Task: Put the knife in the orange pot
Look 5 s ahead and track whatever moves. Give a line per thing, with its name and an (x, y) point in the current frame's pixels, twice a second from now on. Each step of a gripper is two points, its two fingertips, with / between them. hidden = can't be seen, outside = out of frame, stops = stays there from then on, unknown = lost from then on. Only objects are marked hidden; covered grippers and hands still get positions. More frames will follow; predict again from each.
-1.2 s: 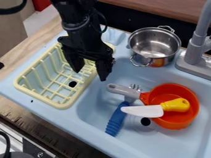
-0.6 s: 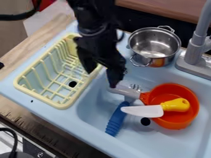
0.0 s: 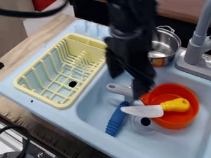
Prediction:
orange pot with grey handle: (165, 104) (165, 104) (165, 104) (165, 104) (171, 106) (174, 107) (171, 110) (157, 111) (154, 107) (132, 89) (110, 72)
toy knife with yellow handle: (156, 109) (156, 108) (156, 107) (156, 106) (160, 109) (164, 112) (162, 116) (151, 116) (148, 111) (122, 91) (97, 71)
black robot gripper: (114, 78)/(136, 99) (149, 98)/(167, 126) (161, 106)/(173, 135) (173, 115)/(180, 144) (177, 122)/(181, 146) (178, 129)/(180, 143) (176, 135)/(176, 142) (168, 137)/(168, 144) (164, 137)/(163, 143) (137, 116)/(135, 122) (109, 96)/(106, 101)

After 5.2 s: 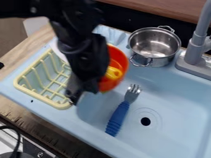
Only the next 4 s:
orange pot with grey handle: (101, 65) (84, 58) (68, 49) (62, 48) (71, 56) (68, 64) (62, 76) stops
toy knife with yellow handle: (86, 63) (74, 55) (58, 47) (51, 46) (60, 54) (59, 60) (60, 69) stops
black robot gripper: (99, 87)/(95, 93) (75, 79)/(70, 84) (58, 65)/(53, 70) (51, 64)/(46, 69) (60, 75)/(55, 79) (59, 77)/(53, 83) (64, 73)/(53, 85) (73, 63)/(60, 85) (82, 57)/(75, 80)

